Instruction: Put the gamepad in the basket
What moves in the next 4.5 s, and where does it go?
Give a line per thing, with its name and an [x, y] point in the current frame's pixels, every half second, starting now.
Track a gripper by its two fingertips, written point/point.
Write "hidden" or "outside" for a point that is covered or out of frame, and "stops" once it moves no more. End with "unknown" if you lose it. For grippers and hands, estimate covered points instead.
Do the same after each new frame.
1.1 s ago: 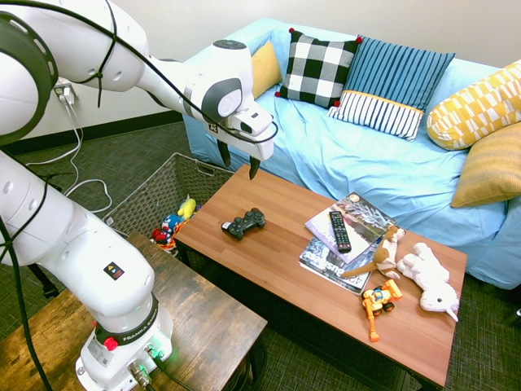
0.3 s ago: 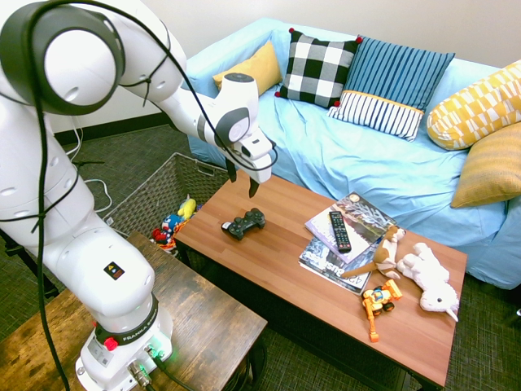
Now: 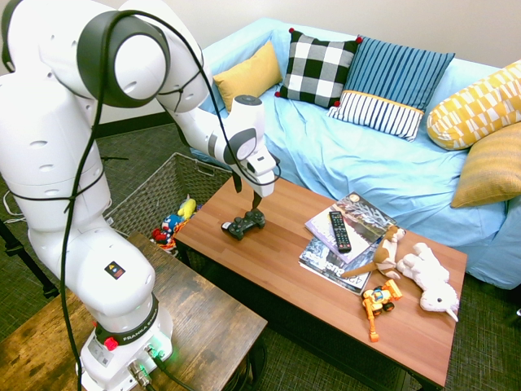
black gamepad: [243, 223] [243, 223] [243, 223] [243, 223] [242, 216] [232, 195] [199, 187] [167, 179] [161, 193] [159, 197]
gripper: [255, 206]/[241, 192] [253, 220]/[240, 206] [251, 232]/[239, 217] [253, 233]/[242, 218] [252, 231]/[242, 216] [243, 197]/[235, 188] [196, 170]/[187, 164] [179, 179]/[170, 175] [170, 196]/[161, 192] [167, 199]/[158, 195]

